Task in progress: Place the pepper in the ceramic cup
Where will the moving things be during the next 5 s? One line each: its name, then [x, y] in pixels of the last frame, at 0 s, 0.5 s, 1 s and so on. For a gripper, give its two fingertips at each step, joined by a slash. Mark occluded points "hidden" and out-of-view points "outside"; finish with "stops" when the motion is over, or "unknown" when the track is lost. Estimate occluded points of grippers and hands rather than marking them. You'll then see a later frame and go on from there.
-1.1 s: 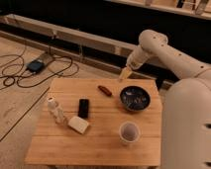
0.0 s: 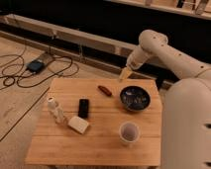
robot's right gripper: [119, 82]/[126, 69] [119, 82]/[126, 69] [119, 82]/[126, 69] [115, 84]/[121, 70] [110, 89]/[115, 74] [107, 92]/[111, 77] [105, 95]/[109, 80] [104, 98]/[107, 83] [103, 99]/[106, 86] [104, 95]/[105, 90] [105, 92]/[105, 90]

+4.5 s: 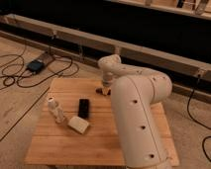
dark red pepper: [104, 91] [105, 89] [105, 87] [110, 90] [113, 101] [113, 114] [111, 122] [114, 123] [117, 121] [120, 121] [123, 121]
robot's right gripper: [104, 95]/[105, 90] [105, 92]/[105, 90] [105, 89]/[105, 87] [110, 93]/[110, 90] [114, 104]/[114, 101] [112, 116]/[114, 114] [111, 126]/[112, 124] [114, 126]/[115, 123] [116, 123]/[117, 120] [120, 123]/[121, 120] [119, 129]/[126, 116]

